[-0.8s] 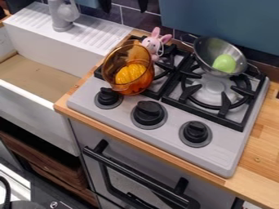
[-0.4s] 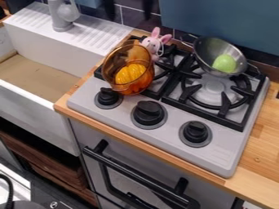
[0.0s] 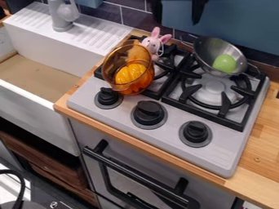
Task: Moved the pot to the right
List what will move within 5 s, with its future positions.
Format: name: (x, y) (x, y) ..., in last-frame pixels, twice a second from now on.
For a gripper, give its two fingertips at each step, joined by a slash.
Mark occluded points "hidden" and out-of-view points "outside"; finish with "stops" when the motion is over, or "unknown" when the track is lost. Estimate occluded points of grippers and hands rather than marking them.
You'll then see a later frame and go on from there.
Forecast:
steel pot with green pear: (220, 56) (220, 56) (220, 56) (220, 57) (220, 57) (218, 61) (216, 67) (213, 70) (208, 75) (204, 82) (204, 84)
black robot gripper: (158, 24)/(195, 24) (173, 21)/(210, 20) (168, 41)/(204, 41) (170, 57)/(206, 57) (179, 65)/(207, 66) (185, 67)/(198, 67) (184, 67)/(191, 67) (181, 68)/(188, 68) (175, 72)/(182, 72) (172, 77)/(179, 77) (169, 79)/(178, 80)

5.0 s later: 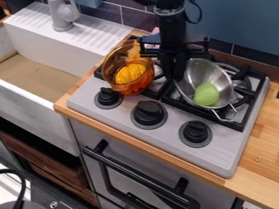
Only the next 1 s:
black robot gripper: (169, 79)/(178, 80) (164, 63)/(186, 63) (159, 46)/(194, 46)

